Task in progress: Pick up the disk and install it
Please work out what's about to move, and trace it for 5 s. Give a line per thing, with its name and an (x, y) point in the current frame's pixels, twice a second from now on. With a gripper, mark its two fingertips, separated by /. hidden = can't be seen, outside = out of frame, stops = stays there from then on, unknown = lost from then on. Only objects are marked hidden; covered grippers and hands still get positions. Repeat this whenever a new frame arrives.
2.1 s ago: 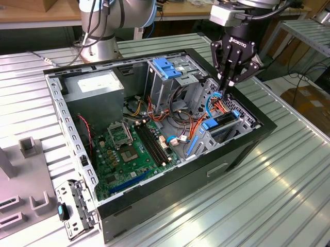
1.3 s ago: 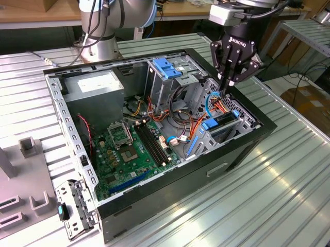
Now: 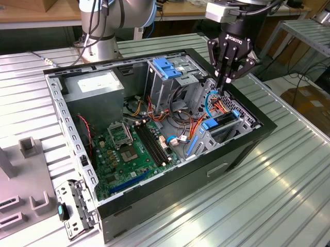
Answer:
gripper: (219, 86)/(224, 89) (219, 86)/(223, 89) (219, 88)/(223, 91) (219, 90)/(221, 91) (220, 91)/(220, 91) (218, 91)/(221, 93) (218, 92)/(220, 94) (218, 93)/(220, 95) (216, 94)/(221, 97) (218, 96)/(220, 98) (220, 101)/(222, 102)

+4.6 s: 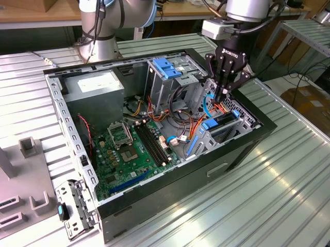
gripper: (219, 98)/(221, 99) (220, 101)/(222, 103) (221, 104)/(223, 106) (222, 107)/(224, 108) (223, 108)/(225, 110) (223, 108)/(225, 110) (224, 110)/(225, 111) stops

